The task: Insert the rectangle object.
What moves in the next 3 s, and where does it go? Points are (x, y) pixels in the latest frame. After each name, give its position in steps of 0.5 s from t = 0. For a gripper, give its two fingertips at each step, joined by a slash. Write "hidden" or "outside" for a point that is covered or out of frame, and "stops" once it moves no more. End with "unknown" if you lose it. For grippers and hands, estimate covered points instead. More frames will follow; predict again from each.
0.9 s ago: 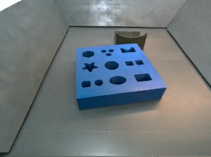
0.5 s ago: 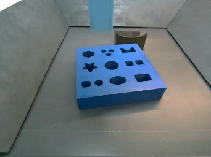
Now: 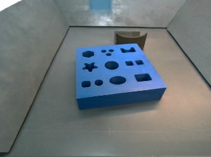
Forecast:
light blue rectangular block: (100, 0) (104, 0) (118, 21) (132, 41) (143, 58) (147, 61) (150, 62)
robot gripper: outside outside outside outside (134, 58)/(155, 57) (139, 61)/(159, 59) (143, 63)/(162, 61)

